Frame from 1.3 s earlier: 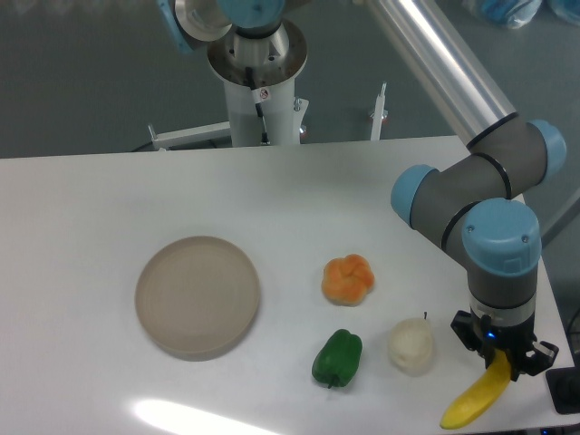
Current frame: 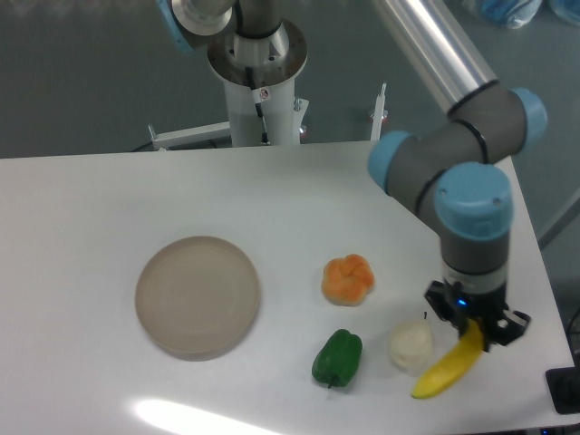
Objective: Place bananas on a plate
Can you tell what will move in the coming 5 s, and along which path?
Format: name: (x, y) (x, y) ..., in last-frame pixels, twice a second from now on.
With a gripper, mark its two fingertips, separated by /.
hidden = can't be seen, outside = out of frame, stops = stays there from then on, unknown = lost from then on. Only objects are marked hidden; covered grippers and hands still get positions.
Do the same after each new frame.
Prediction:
yellow banana: (454, 353) (356, 328) (261, 316) (222, 304) (205, 297) stops
black two-finger gripper: (460, 334)/(488, 346) (361, 308)/(386, 319) (264, 295)/(289, 306) (225, 288)/(249, 298) (208, 284)/(231, 294) (206, 286)/(228, 296) (204, 287)/(227, 297) (199, 286)/(232, 300) (202, 289)/(250, 307) (245, 290)/(299, 310) (311, 285)/(366, 307)

